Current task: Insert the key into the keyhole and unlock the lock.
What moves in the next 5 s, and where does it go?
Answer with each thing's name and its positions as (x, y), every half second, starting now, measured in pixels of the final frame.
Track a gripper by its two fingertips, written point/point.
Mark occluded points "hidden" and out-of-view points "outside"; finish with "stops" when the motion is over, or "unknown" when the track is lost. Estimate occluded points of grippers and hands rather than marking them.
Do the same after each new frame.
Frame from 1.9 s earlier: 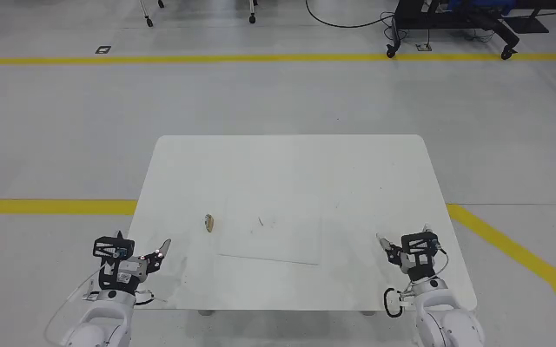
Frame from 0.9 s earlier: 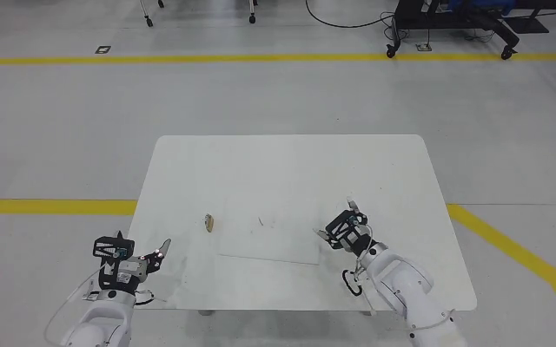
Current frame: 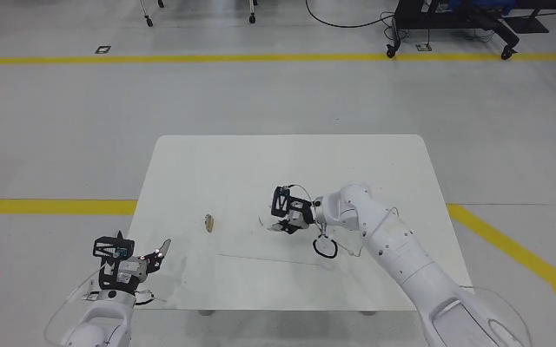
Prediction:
small silver key: (261, 223) (261, 223) (259, 210) (283, 193) (305, 196) (309, 197) (309, 197) (306, 198) (288, 202) (279, 203) (277, 199)
robot's left gripper: (117, 235)/(173, 242) (117, 235)/(173, 242) (117, 235)/(173, 242) (117, 235)/(173, 242) (117, 235)/(173, 242) (109, 227)/(169, 235) (184, 201)/(230, 231) (188, 202)/(234, 233) (236, 211)/(265, 252) (259, 219)/(280, 253) (263, 218)/(278, 239)
robot's right gripper: (268, 232)/(272, 208) (255, 232)/(261, 210) (256, 211)/(256, 211) (281, 187)/(281, 187) (311, 198)/(312, 197) (311, 198)/(311, 197) (311, 198)/(311, 197) (311, 198)/(311, 197) (293, 197)/(294, 197) (277, 203)/(277, 202) (276, 201)/(276, 200)

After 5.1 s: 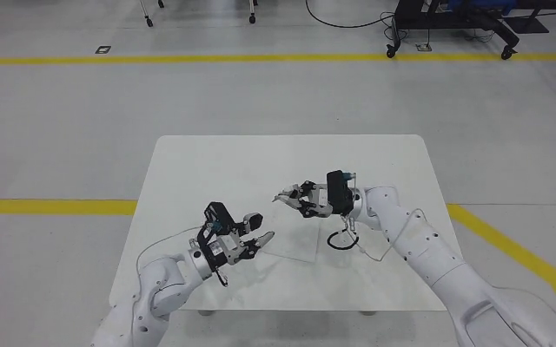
small silver key: (277, 198) (276, 196) (275, 194) (273, 192) (270, 188) (267, 184) (264, 184) (260, 191) (257, 198) (263, 207) (265, 208)
robot's left gripper: (260, 216)/(275, 236) (252, 209)/(262, 226) (251, 194)/(263, 222) (251, 190)/(233, 200) (258, 186)/(242, 198) (264, 186)/(257, 193) (263, 185)/(258, 190) (256, 181)/(256, 181) (251, 195)/(251, 195) (262, 208)/(262, 208) (260, 205)/(260, 205)
robot's right gripper: (278, 197)/(278, 197) (281, 189)/(281, 188) (284, 186)/(284, 186) (281, 183)/(281, 183) (280, 171)/(280, 171) (270, 174)/(270, 174) (268, 174)/(268, 174) (266, 177)/(266, 177) (279, 201)/(275, 194) (269, 209)/(267, 206) (265, 214)/(265, 214)

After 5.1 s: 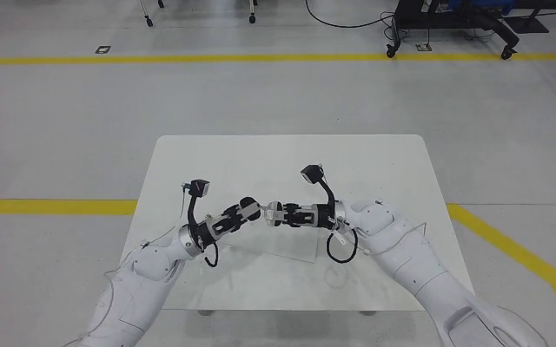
small silver key: (265, 207) (272, 197) (279, 192) (279, 192) (279, 192) (279, 192) (279, 192) (278, 191) (275, 193) (271, 198) (267, 203)
brass padlock: (209, 223) (209, 223) (209, 223) (209, 223) (209, 223) (209, 222) (219, 210) (234, 193) (236, 194) (243, 202) (250, 210)
robot's left gripper: (259, 204)/(259, 205) (212, 189)/(209, 197) (189, 203)/(217, 214) (196, 215)/(233, 226) (204, 216)/(223, 220) (205, 218)/(211, 219) (214, 196)/(214, 196) (228, 188)/(228, 188) (245, 195)/(245, 195) (255, 198)/(255, 198) (255, 198)/(255, 199)
robot's right gripper: (265, 214)/(265, 214) (279, 201)/(279, 201) (280, 200)/(280, 200) (280, 200)/(280, 200) (280, 200)/(280, 200) (280, 200)/(280, 200) (280, 200)/(280, 200) (280, 200)/(280, 200) (272, 186)/(272, 186) (272, 181)/(272, 181) (264, 206)/(264, 206)

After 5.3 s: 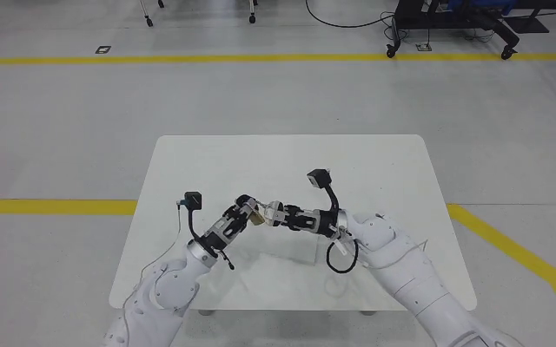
small silver key: (264, 206) (276, 198) (289, 191) (288, 187) (285, 190) (284, 194) (284, 202) (283, 210) stops
brass padlock: (255, 215) (253, 211) (252, 206) (259, 201) (264, 196) (265, 195) (267, 198) (269, 201) stops
robot's left gripper: (255, 199)/(255, 199) (255, 197)/(254, 197) (255, 197)/(254, 197) (258, 194)/(258, 194) (268, 189)/(268, 189) (266, 189)/(266, 189) (268, 192)/(268, 192) (270, 195)/(270, 195) stops
robot's right gripper: (265, 213)/(265, 212) (292, 197)/(292, 197) (292, 197)/(292, 197) (289, 196)/(289, 195) (283, 198)/(283, 198) (285, 198)/(285, 198) (283, 209)/(283, 210) (282, 215)/(282, 215) (282, 214)/(282, 215) (281, 217)/(282, 217) (283, 213)/(283, 213)

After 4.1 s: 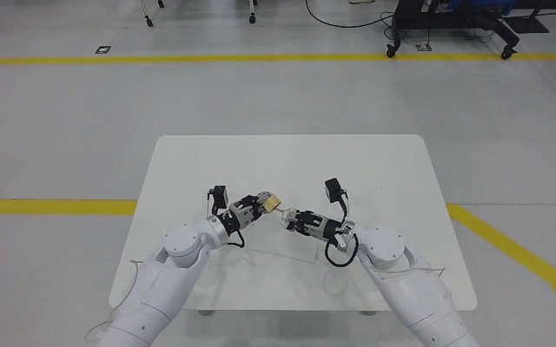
robot's right gripper: (282, 214)/(282, 214) (282, 217)/(282, 217) (283, 213)/(283, 213) (283, 211)/(283, 211) (279, 213)/(279, 214) (277, 216)/(277, 216) (274, 219)/(274, 219) (282, 213)/(282, 213) (288, 206)/(288, 206) stops

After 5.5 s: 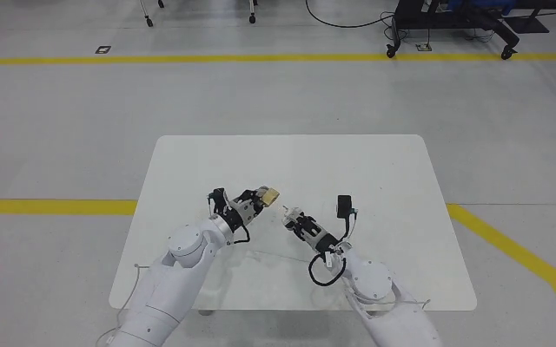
brass padlock: (268, 196) (270, 205) (273, 206) (275, 207) stops
robot's left gripper: (269, 189)/(269, 189) (273, 198)/(273, 198) (276, 200)/(276, 200) stops

